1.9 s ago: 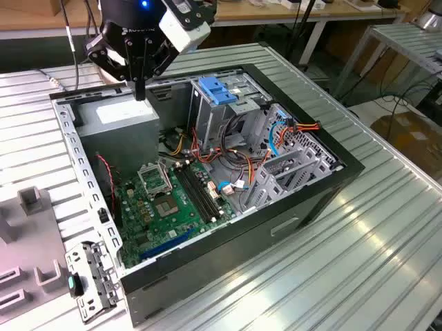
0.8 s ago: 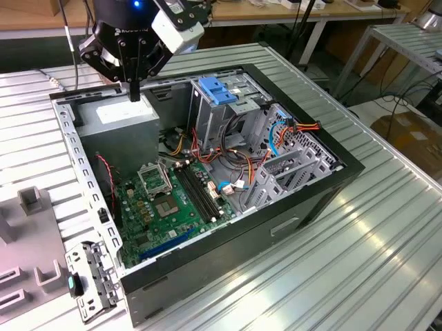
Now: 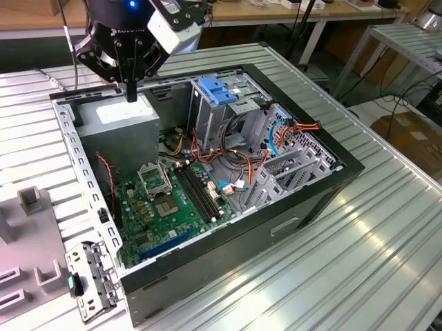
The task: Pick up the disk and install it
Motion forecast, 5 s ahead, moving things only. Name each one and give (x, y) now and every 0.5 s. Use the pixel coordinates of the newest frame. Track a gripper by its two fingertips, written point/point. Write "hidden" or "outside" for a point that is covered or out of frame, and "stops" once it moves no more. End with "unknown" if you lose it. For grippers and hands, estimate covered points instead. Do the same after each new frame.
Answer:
gripper: (131, 99)/(131, 99) (129, 100)/(129, 100) (128, 100)/(127, 100) (126, 100)/(125, 101) (123, 101)/(123, 101) (120, 102)/(120, 102) (118, 102)/(117, 102) (114, 103)/(113, 103) (112, 104)/(111, 104) (110, 104)/(109, 104) (107, 105)/(107, 105)

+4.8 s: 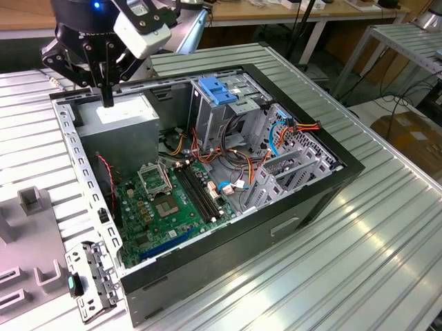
gripper: (108, 104)/(108, 104) (105, 105)/(105, 105) (102, 105)/(102, 106) (100, 106)/(99, 106) (97, 107)/(96, 107) (94, 107)/(93, 107) (91, 108)/(91, 108) (87, 109)/(86, 109) (84, 109)/(83, 109) (78, 111)/(78, 111) (74, 111)/(74, 111)

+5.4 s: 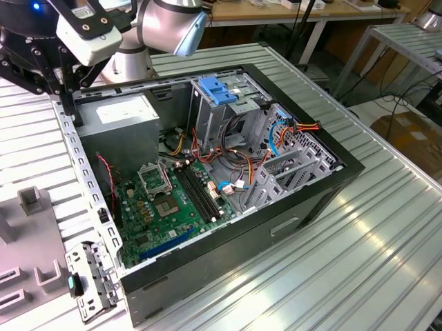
gripper: (71, 112)/(70, 112) (67, 113)/(66, 113) (62, 114)/(62, 114) (57, 115)/(56, 115) (51, 116)/(50, 116) (43, 118)/(42, 118) (35, 119)/(35, 120) (27, 121)/(26, 121) (19, 121)/(18, 121) (18, 121)/(18, 121) (7, 121)/(6, 121)

